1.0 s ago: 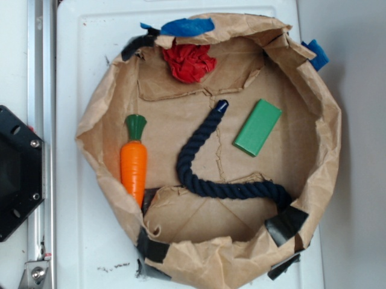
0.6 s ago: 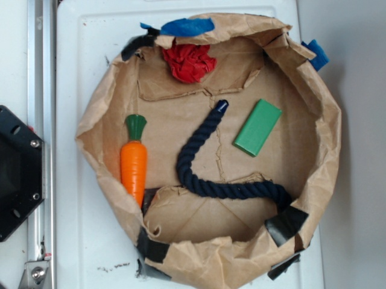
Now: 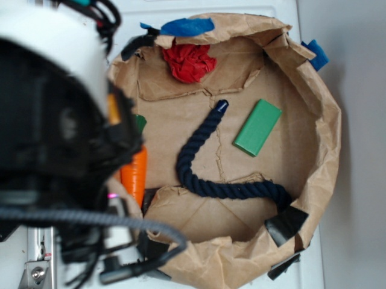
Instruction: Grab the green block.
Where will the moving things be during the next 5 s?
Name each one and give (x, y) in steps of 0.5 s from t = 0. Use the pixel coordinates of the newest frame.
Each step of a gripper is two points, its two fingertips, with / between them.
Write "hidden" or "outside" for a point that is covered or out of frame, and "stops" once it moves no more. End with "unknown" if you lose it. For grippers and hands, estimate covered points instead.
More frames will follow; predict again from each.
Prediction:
robot's right gripper: (96, 119)/(117, 207) (185, 113)/(226, 181) (186, 106)/(236, 164) (192, 94)/(244, 141) (200, 112)/(245, 156) (215, 121)/(259, 157) (217, 118)/(262, 150) (220, 116)/(265, 148) (227, 116)/(271, 149) (237, 116)/(279, 149) (236, 116)/(277, 149)

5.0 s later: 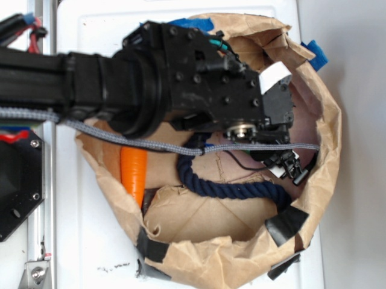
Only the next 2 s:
green block: (262, 126) (263, 126) (269, 124) (254, 134) (231, 147)
robot's right gripper: (236, 116)/(277, 149) (236, 116)/(278, 149) (246, 110)/(284, 142) (240, 114)/(270, 141) (223, 127)/(251, 155)

